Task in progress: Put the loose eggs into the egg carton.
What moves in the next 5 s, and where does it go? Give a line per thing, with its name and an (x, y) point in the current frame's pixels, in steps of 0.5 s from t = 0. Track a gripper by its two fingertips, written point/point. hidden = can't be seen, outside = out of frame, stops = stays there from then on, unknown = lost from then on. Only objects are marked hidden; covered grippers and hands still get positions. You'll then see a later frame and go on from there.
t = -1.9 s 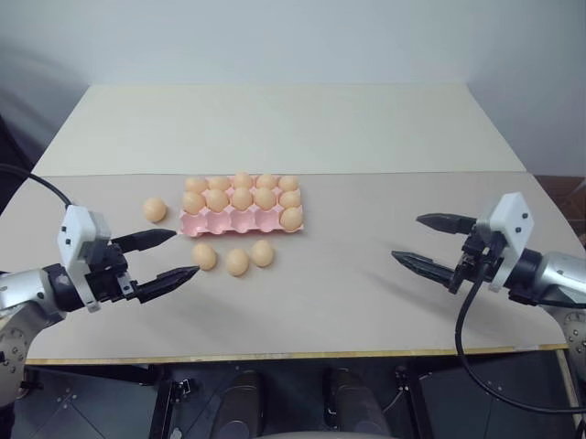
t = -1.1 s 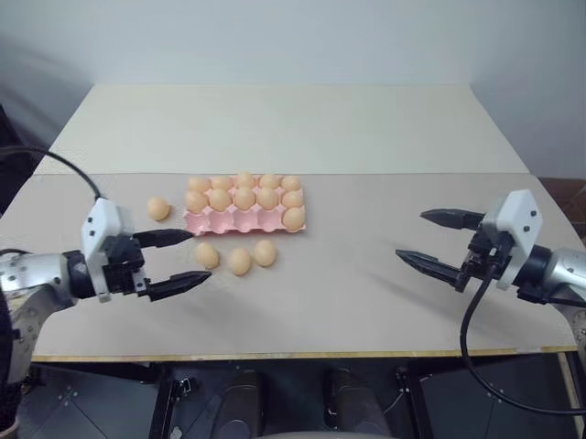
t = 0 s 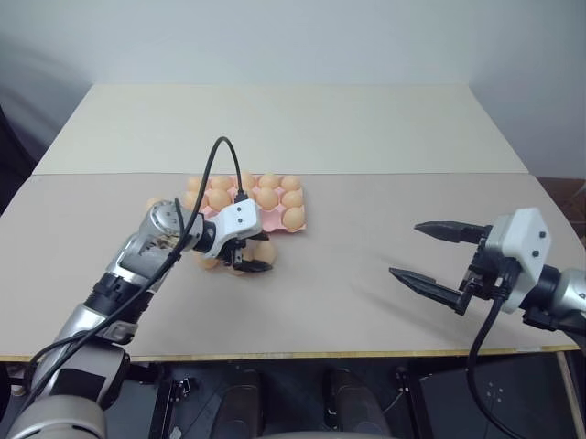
brown egg: (264, 253) (257, 222) (232, 209) (241, 205) (265, 215) stops
brown egg: (238, 262) (238, 262) (238, 262) (238, 262) (238, 262) (238, 262) (238, 262) (238, 262) (238, 258) (238, 251) (243, 217)
left gripper: (269, 238)/(273, 267) (259, 208)/(266, 232) (230, 196)/(242, 217) (239, 192)/(252, 211) (264, 188)/(277, 217) (205, 190)/(223, 225) (193, 216)/(210, 253) (223, 230)/(237, 267) (238, 238)/(249, 271) (245, 237)/(252, 259) (248, 203)/(257, 222)
right gripper: (414, 228)/(389, 269) (416, 222)/(389, 263) (411, 217)/(384, 257) (406, 212)/(379, 252) (409, 213)/(381, 253) (412, 215)/(386, 255) (412, 215)/(388, 256) (412, 214)/(388, 257) (412, 215)/(388, 259) (416, 217)/(390, 259) (412, 213)/(385, 254)

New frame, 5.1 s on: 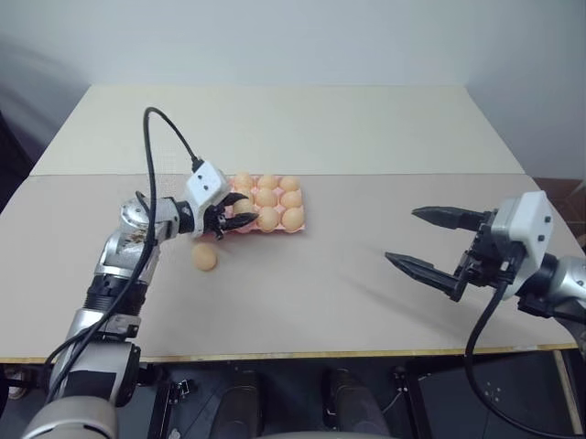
brown egg: (204, 256) (204, 256) (204, 256) (204, 256) (204, 256) (204, 256) (208, 247) (214, 225) (220, 204) (223, 223) (223, 223)
left gripper: (248, 197)/(258, 215) (224, 177)/(244, 210) (141, 222)/(168, 254) (131, 237)/(165, 265) (175, 246)/(204, 270) (194, 246)/(221, 268) (202, 236)/(225, 255) (207, 214)/(232, 234) (212, 193)/(238, 213) (176, 206)/(206, 232) (141, 221)/(174, 246)
right gripper: (411, 212)/(385, 253) (411, 212)/(384, 253) (417, 205)/(391, 244) (417, 213)/(394, 253) (412, 216)/(391, 258) (407, 221)/(387, 266) (402, 227)/(384, 275) (400, 230)/(382, 278) (398, 233)/(380, 280) (402, 224)/(383, 271) (404, 218)/(386, 263)

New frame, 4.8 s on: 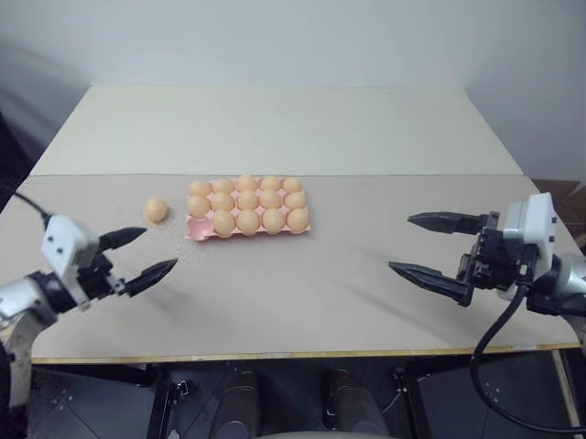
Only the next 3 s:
brown egg: (156, 209) (156, 209) (156, 209) (158, 209) (175, 216) (192, 223) (199, 226)
left gripper: (146, 229)/(178, 260) (132, 210)/(168, 227) (120, 195)/(159, 199) (152, 199)/(179, 205) (165, 194)/(192, 208) (177, 189)/(206, 210) (186, 202)/(210, 231)
right gripper: (407, 219)/(388, 263) (400, 216)/(382, 262) (395, 219)/(377, 266) (402, 217)/(384, 264) (405, 219)/(386, 265) (408, 221)/(387, 267) (409, 221)/(388, 267)

